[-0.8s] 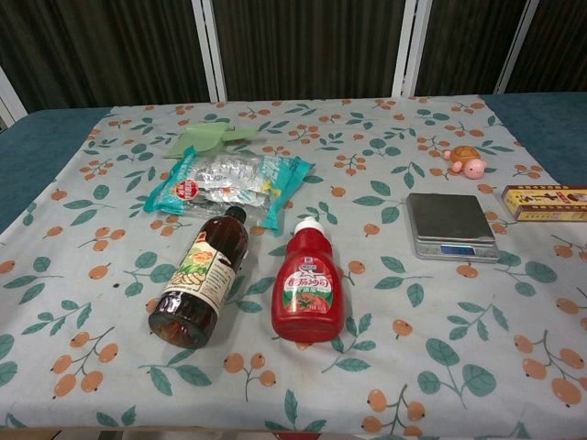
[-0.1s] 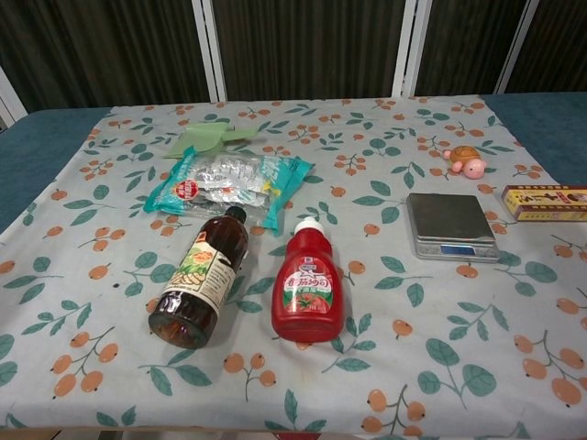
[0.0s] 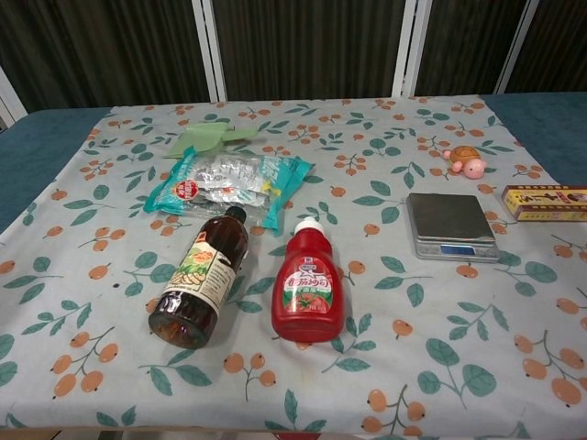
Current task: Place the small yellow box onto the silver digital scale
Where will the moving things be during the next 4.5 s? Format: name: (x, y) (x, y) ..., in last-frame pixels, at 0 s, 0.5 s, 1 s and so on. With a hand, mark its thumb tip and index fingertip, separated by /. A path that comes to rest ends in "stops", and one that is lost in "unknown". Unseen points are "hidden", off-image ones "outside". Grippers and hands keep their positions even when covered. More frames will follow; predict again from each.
small yellow box: (554, 203) (554, 203) (554, 203) (555, 205) (558, 209) (535, 201) (504, 192) (484, 204) (482, 208) (482, 208)
five-fingered robot hand: outside outside (546, 209)/(535, 164) (538, 221)/(529, 181) (533, 223)/(534, 189) (507, 214)/(510, 177) (477, 207)/(474, 166) (466, 212)/(451, 139) (546, 207)/(524, 99) outside

